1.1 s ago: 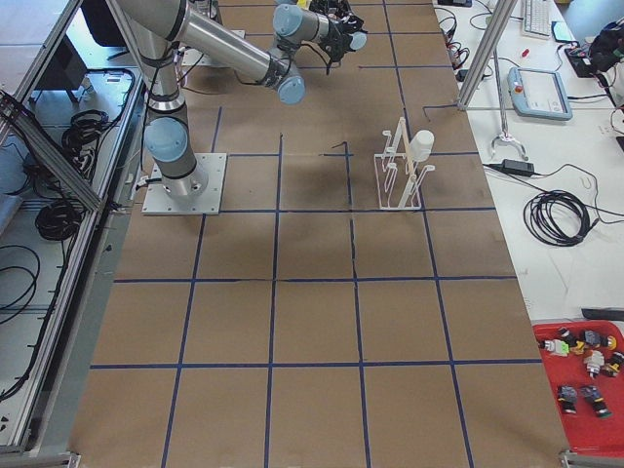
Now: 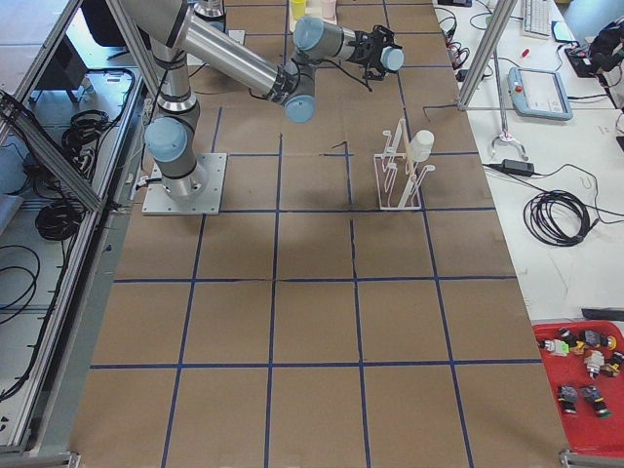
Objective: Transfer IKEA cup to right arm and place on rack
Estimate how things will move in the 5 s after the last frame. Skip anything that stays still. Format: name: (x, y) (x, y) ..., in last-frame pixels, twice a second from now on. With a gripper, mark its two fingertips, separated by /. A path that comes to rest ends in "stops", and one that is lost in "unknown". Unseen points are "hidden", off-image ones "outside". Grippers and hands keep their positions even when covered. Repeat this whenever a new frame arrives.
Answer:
light blue cup: (391, 58) (411, 84) (431, 110) (441, 131) (439, 145) (437, 159) (428, 173) stops
robot's left gripper: outside/(361, 0) outside outside outside outside stops
robot's right gripper: (402, 53)/(397, 75) (417, 83)/(416, 104) (440, 102)/(443, 120) (462, 122)/(468, 139) (452, 141)/(457, 157) (447, 148)/(451, 165) (441, 149)/(446, 171) (440, 138)/(446, 161) (414, 110)/(420, 133) (373, 82)/(376, 105) (329, 74)/(329, 96)

